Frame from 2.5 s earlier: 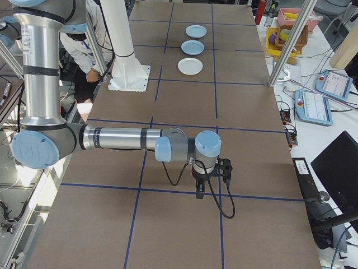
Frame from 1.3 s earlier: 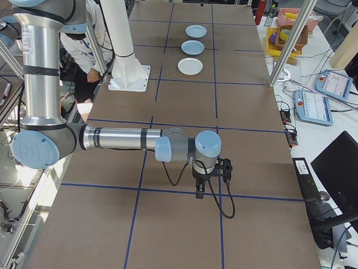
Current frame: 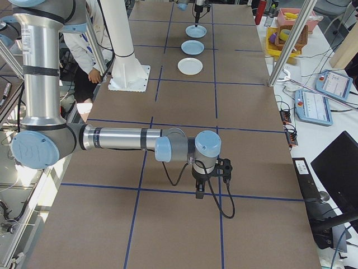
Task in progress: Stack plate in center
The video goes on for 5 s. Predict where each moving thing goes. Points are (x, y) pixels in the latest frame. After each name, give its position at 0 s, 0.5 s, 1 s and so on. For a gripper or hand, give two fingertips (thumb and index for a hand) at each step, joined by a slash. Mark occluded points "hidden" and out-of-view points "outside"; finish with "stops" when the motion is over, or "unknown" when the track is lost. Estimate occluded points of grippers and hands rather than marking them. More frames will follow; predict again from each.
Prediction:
light blue plate: (196, 31) (195, 31) (194, 31) (194, 31) (197, 28) (198, 28) (195, 38) (195, 43) (194, 45) stops
left gripper: (196, 27)/(196, 25) (196, 27)/(196, 25) (195, 26)/(195, 25) (195, 26)/(195, 25) (197, 23)/(197, 22) (198, 23)/(198, 21) (194, 32)/(194, 31) (194, 36)/(194, 35) (193, 42)/(193, 41) (193, 48)/(193, 46) (192, 54)/(192, 51)
person's hand: (100, 76)/(99, 81) (100, 74)/(98, 79) (99, 72)/(98, 77) (98, 70)/(97, 75) (98, 70)/(97, 75) (98, 71)/(96, 75) (98, 70)/(96, 75) (98, 70)/(97, 75) (98, 69)/(97, 74) stops

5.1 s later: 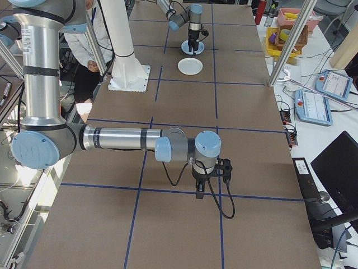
white plate: (190, 66) (190, 66) (192, 67) (192, 58) (193, 49) (193, 46) (194, 43) (193, 44) stops
left gripper: (192, 55)/(192, 52) (191, 60)/(191, 58) (189, 60)/(189, 59) (190, 52)/(190, 50) (191, 44)/(191, 42) (192, 41)/(192, 39) (193, 38)/(193, 37) (194, 36)/(194, 35) (196, 32)/(196, 30) (200, 22)/(200, 20) (203, 13)/(203, 11)

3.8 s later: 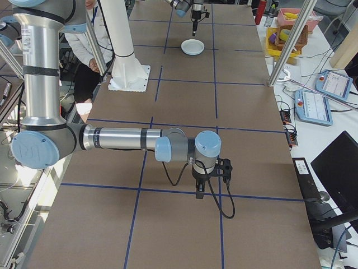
left gripper: (194, 36)/(194, 34) (198, 27)/(198, 25) (202, 18)/(202, 16) (205, 9)/(205, 7) outside outside outside outside outside outside outside

